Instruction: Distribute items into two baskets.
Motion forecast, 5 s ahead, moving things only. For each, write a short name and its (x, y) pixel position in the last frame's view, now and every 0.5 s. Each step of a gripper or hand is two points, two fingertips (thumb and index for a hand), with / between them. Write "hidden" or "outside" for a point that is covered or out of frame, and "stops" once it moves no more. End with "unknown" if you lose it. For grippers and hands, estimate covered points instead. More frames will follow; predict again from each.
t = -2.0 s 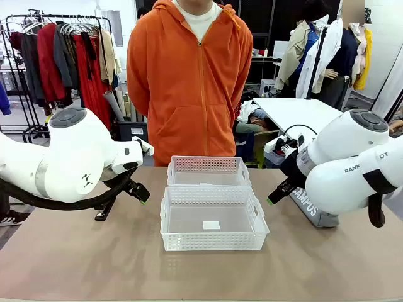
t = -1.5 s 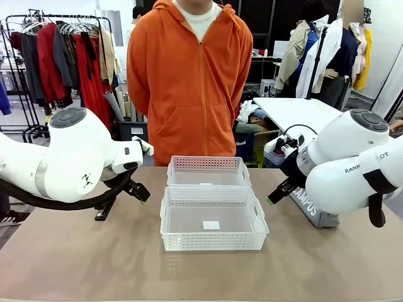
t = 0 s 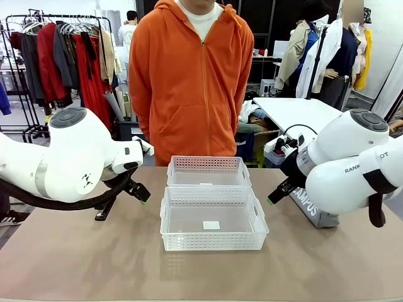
robot's left gripper: (145, 201)/(124, 189) (161, 205)/(141, 192) (162, 205)/(141, 193) (162, 205)/(142, 193) (162, 205)/(142, 193) (147, 202)/(128, 189) (159, 171)/(141, 171) (159, 147)/(146, 160) (161, 150)/(148, 164) (148, 95)/(143, 126) (145, 62)/(145, 98)
robot's right gripper: (288, 189)/(270, 202) (289, 186)/(270, 200) (289, 186)/(269, 200) (290, 186)/(270, 200) (289, 186)/(269, 200) (278, 189)/(257, 198) (270, 171)/(251, 167) (265, 159)/(251, 145) (260, 157)/(248, 140) (260, 118)/(260, 85) (265, 106)/(267, 71)

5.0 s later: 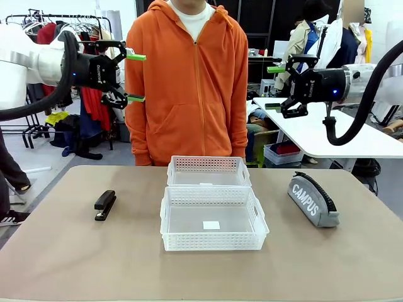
hand on the right: outside outside (239, 171)/(242, 178) (240, 171)/(244, 177) (245, 157)/(250, 166) (250, 144)/(256, 155) (257, 144)/(271, 157) (265, 148)/(288, 162) (269, 148)/(293, 161) (269, 148)/(291, 160) (263, 146)/(287, 159)
robot's right gripper: (265, 106)/(267, 71) (266, 101)/(269, 66) (266, 101)/(269, 66) (266, 101)/(269, 66) (266, 101)/(269, 66) (266, 101)/(269, 66) (266, 101)/(269, 66) (266, 101)/(269, 66) (266, 101)/(269, 66) (273, 117)/(267, 87) (306, 124)/(283, 108)

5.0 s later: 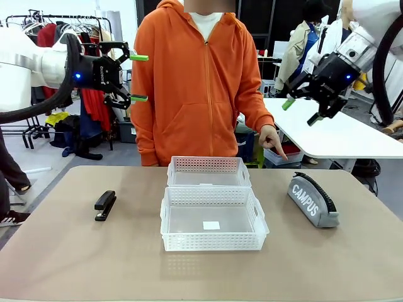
gray CAMPUS pencil case: (313, 200) (313, 200) (313, 200) (313, 200) (313, 200) (313, 200) (313, 200) (313, 201) (313, 198) (310, 186) (304, 160)
robot's right gripper: (306, 124)/(283, 108) (346, 124)/(316, 122) (349, 126)/(318, 125) (347, 160)/(318, 160) (345, 179)/(317, 178) (340, 194)/(313, 193) (331, 194)/(306, 193) (323, 196)/(310, 195) (317, 194)/(315, 194) (315, 182)/(313, 182) (308, 154)/(305, 154)

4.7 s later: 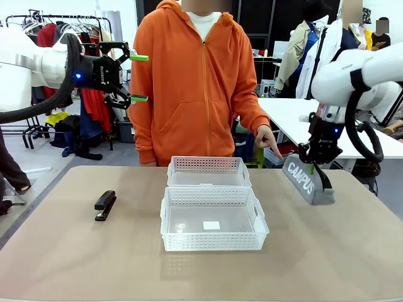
gray CAMPUS pencil case: (308, 179) (301, 147) (294, 114) (290, 92) stops
hand on the right: (259, 145)/(282, 159) (259, 144)/(282, 157) (259, 143)/(282, 155) (259, 143)/(282, 154) (256, 145)/(268, 151) (243, 158)/(248, 163) (236, 164)/(240, 171) (235, 160)/(240, 169) (235, 150)/(239, 160) (236, 138)/(239, 151) (234, 137)/(237, 152)
robot's right gripper: (313, 173)/(310, 172) (303, 140)/(300, 140) (296, 106)/(293, 105) (297, 80)/(294, 79) (296, 84)/(293, 83) stops

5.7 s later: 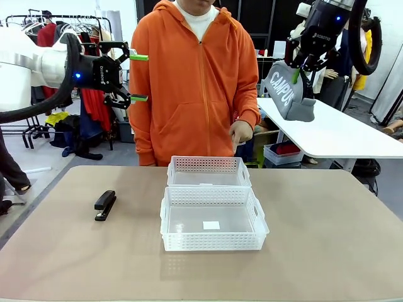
gray CAMPUS pencil case: (289, 91) (293, 103) (301, 116) (274, 120) (276, 121) (253, 137) (245, 139) (241, 137) stops
hand on the left: (156, 177)/(151, 185) (160, 175)/(155, 183) (162, 172)/(157, 179) (168, 159)/(164, 166) (200, 88)/(187, 59) (203, 99)/(194, 69) (203, 97)/(193, 66) (201, 92)/(190, 59) (200, 92)/(189, 60) (187, 97)/(183, 105) (183, 141)/(184, 157)
hand on the right: (230, 135)/(234, 154) (234, 135)/(236, 152) (234, 134)/(237, 150) (234, 134)/(237, 150) (236, 143)/(237, 152) outside outside outside (240, 160)/(242, 167) (240, 160)/(242, 167) outside
robot's right gripper: (296, 84)/(293, 83) (299, 97)/(296, 97) (303, 108)/(302, 109) (278, 113)/(277, 114) (280, 115)/(279, 116) (256, 133)/(256, 134) (247, 130)/(247, 131) stops

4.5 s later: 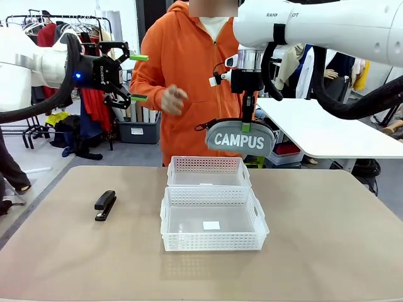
gray CAMPUS pencil case: (240, 137) (240, 137) (240, 137) (240, 137) (240, 137) (240, 137) (231, 142) (219, 153) (213, 164) (214, 177) (215, 181)
hand on the left: (187, 97)/(183, 105) (183, 141)/(184, 157) (179, 144)/(181, 159) (180, 144)/(184, 161) (182, 144)/(185, 161) (182, 144)/(185, 161) (182, 143)/(184, 160) (180, 144)/(183, 160) (179, 144)/(182, 161) stops
robot's right gripper: (246, 131)/(246, 132) (246, 131)/(246, 132) (246, 131)/(246, 132) (246, 131)/(246, 132) (246, 131)/(246, 132) (246, 131)/(246, 132) (240, 135)/(240, 136) (223, 148)/(223, 149) (219, 160)/(218, 161) (219, 172)/(219, 173) (220, 175)/(220, 176)

